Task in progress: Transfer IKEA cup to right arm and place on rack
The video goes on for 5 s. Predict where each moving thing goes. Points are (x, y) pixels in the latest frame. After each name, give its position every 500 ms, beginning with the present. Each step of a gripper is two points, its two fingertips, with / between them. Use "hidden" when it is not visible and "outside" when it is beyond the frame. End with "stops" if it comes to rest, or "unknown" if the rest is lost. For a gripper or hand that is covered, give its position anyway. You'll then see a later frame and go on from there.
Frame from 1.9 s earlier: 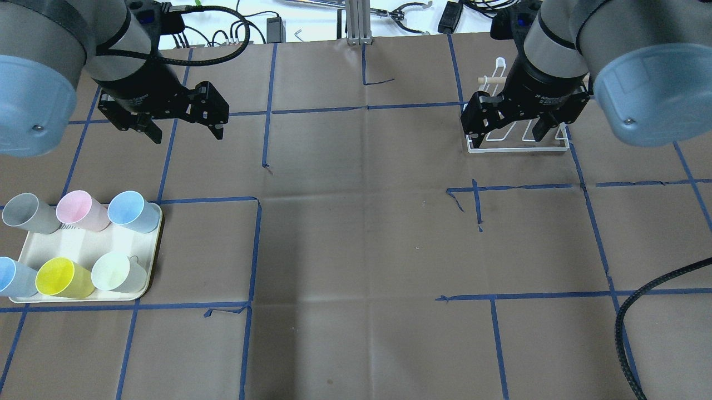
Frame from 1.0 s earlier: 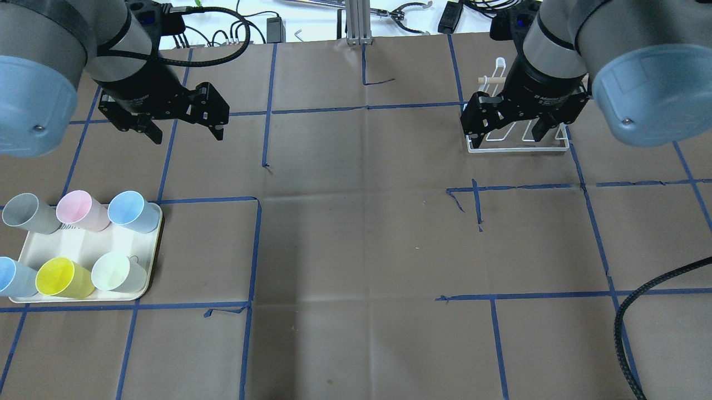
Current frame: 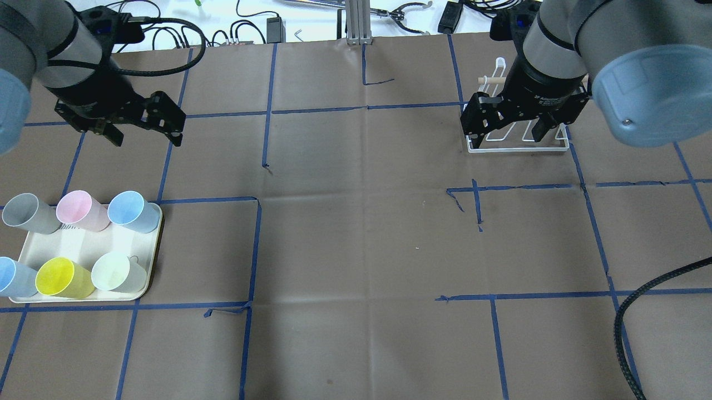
light blue cup: (133, 211) (133, 211) (133, 211) (133, 211) (133, 211) (133, 211) (133, 211) (133, 216) (126, 218) (113, 207) (81, 178)
robot's left gripper: (130, 142)/(184, 141) (73, 167)/(125, 165) (39, 190)/(89, 187) (43, 203)/(90, 200) (82, 193)/(124, 189) (108, 205)/(148, 203) (119, 218)/(157, 216) (116, 220)/(152, 219) (133, 219)/(139, 219) (123, 202)/(124, 202) (93, 176)/(95, 176)
robot's right gripper: (475, 144)/(531, 139) (475, 144)/(531, 139) (475, 144)/(530, 139) (449, 133)/(502, 135) (412, 118)/(459, 135) (385, 105)/(426, 132) (378, 102)/(409, 140) (374, 106)/(396, 149) (372, 106)/(393, 149) (371, 106)/(393, 148) (372, 100)/(390, 143)

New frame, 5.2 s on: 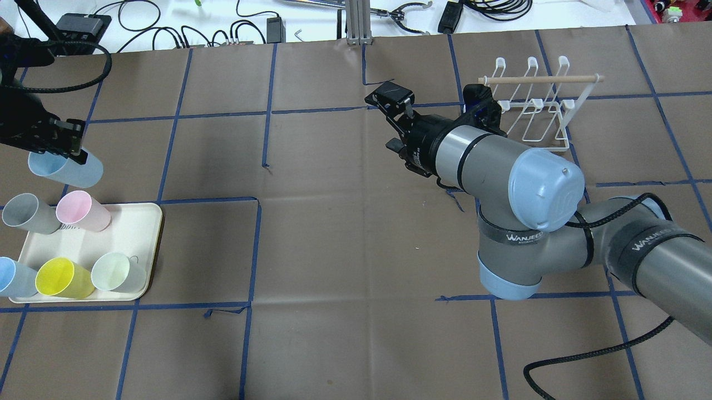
light blue cup: (67, 167) (109, 118) (169, 69) (223, 67) (275, 84) (316, 98) (326, 102) stops
robot's left gripper: (84, 164)/(86, 164) (113, 124)/(114, 124) (170, 66)/(171, 66) (229, 58)/(230, 58) (284, 93)/(285, 93) (319, 115)/(319, 116) (327, 119)/(328, 120) stops
robot's right gripper: (370, 98)/(389, 141) (362, 99)/(379, 138) (366, 104)/(381, 144) (368, 108)/(384, 148) (367, 110)/(383, 150) (367, 111)/(383, 150) (369, 102)/(379, 145) (368, 84)/(375, 131) (364, 76)/(368, 124) (353, 84)/(357, 131) (346, 76)/(350, 124)

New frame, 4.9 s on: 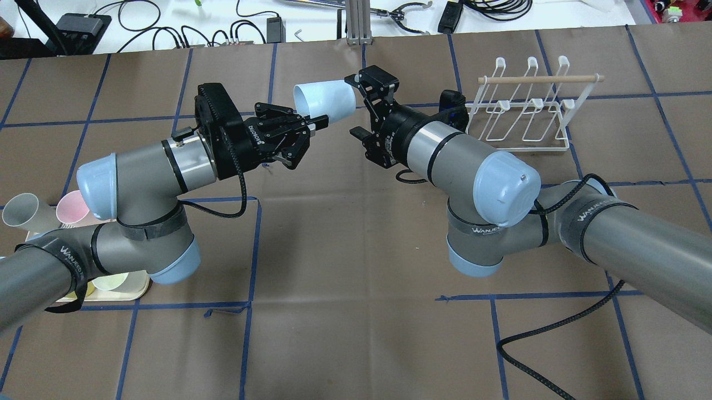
light blue cup: (325, 101) (324, 101) (324, 101) (323, 101) (322, 101) (322, 101) (322, 101) (354, 83) (413, 58) (492, 31) (531, 27)
robot's left gripper: (327, 117)/(327, 118) (326, 117)/(327, 117) (326, 117)/(327, 118) (326, 117)/(327, 118) (326, 115)/(327, 117) (313, 104)/(333, 128) (281, 91)/(309, 121) (229, 76)/(262, 99) (187, 75)/(226, 83) (163, 91)/(205, 94) (156, 126)/(202, 125)
robot's right gripper: (349, 77)/(352, 125) (335, 75)/(340, 123) (326, 71)/(331, 118) (323, 75)/(328, 116) (321, 78)/(325, 113) (321, 77)/(325, 112) (322, 76)/(327, 111) (351, 60)/(354, 95) (416, 30)/(429, 57) (486, 14)/(515, 20) (517, 10)/(549, 8)

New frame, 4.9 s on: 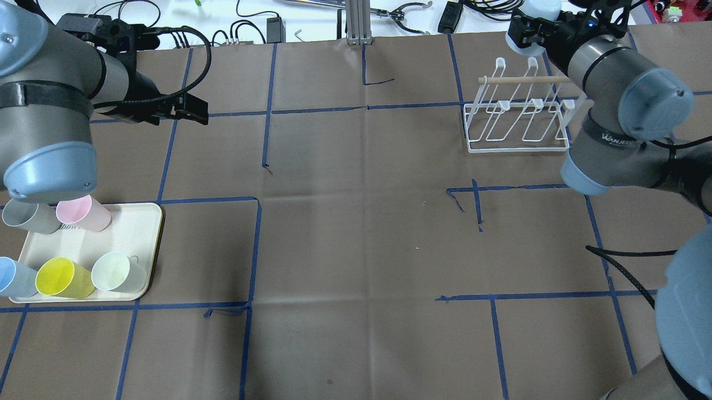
light blue cup: (533, 26) (525, 31) (515, 40) (502, 61) (495, 80) stops
off-white cup: (119, 272) (119, 272) (119, 272) (119, 272) (119, 272) (119, 272) (119, 272) (119, 272) (117, 273) (114, 273) (101, 249)
robot's left gripper: (161, 120)/(205, 119) (137, 141)/(188, 138) (141, 145)/(198, 146) (138, 158)/(195, 159) (73, 216)/(128, 216) (50, 270)/(102, 269) (69, 272)/(115, 271) (94, 278)/(137, 274) (105, 282)/(146, 278) (118, 281)/(138, 279) (121, 267)/(122, 267)
robot's right gripper: (515, 12)/(547, 10) (511, 16)/(542, 14) (496, 32)/(524, 29) (490, 40)/(518, 36) (486, 42)/(524, 38) (471, 32)/(511, 27) (445, 3)/outside (432, 9)/(472, 25) (435, 17)/(464, 47) (437, 18)/(460, 54) (437, 18)/(460, 53)

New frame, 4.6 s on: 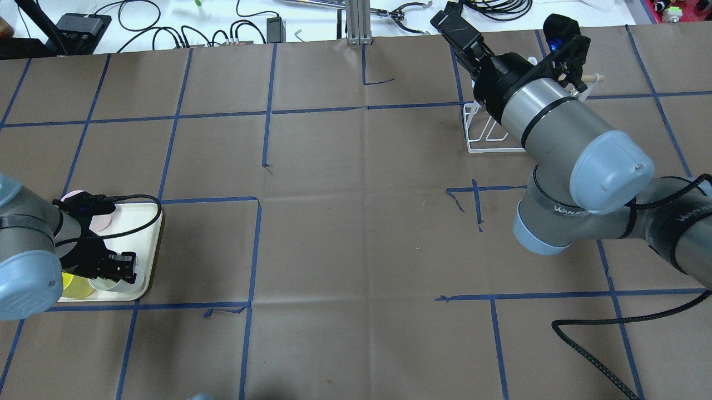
off-white cup: (113, 273) (99, 246) (85, 218) (86, 179) (114, 120) (143, 61) (200, 29) (270, 42) (291, 60) (301, 72) (312, 76)
robot's left gripper: (122, 280)/(135, 279) (119, 261)/(120, 261) (98, 207)/(99, 207) (69, 149)/(70, 149) (110, 81)/(111, 81) (150, 33)/(150, 33) (210, 39)/(211, 39) (274, 54)/(275, 55) (295, 85)/(296, 86) (311, 94)/(312, 95) (315, 95)/(315, 96)
robot's right gripper: (437, 18)/(460, 53) (437, 18)/(460, 53) (437, 18)/(460, 53) (438, 18)/(460, 54) (437, 20)/(460, 55) (436, 23)/(459, 58) (435, 27)/(457, 62) (429, 37)/(450, 71) (405, 57)/(418, 96) (390, 61)/(393, 107) (358, 60)/(362, 104)

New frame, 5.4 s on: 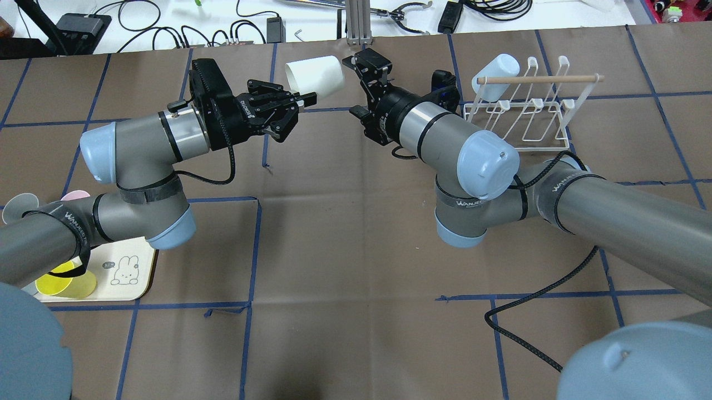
off-white cup: (315, 77) (315, 77) (315, 77) (315, 77) (315, 77) (314, 77) (313, 77) (312, 78) (311, 78) (314, 75) (361, 52)
robot's left gripper: (315, 95)/(315, 96) (315, 95)/(315, 96) (315, 95)/(316, 96) (315, 94)/(316, 95) (315, 94)/(316, 95) (315, 94)/(316, 95) (315, 94)/(315, 95) (314, 92)/(316, 96) (304, 83)/(318, 102) (257, 68)/(281, 95) (223, 53)/(249, 75)
robot's right gripper: (344, 62)/(350, 107) (335, 53)/(342, 99) (329, 52)/(336, 98) (316, 55)/(325, 99) (316, 51)/(325, 96) (316, 48)/(325, 93) (313, 55)/(320, 88) (312, 55)/(320, 88) (312, 55)/(319, 88) (314, 52)/(321, 85) (352, 28)/(363, 59)

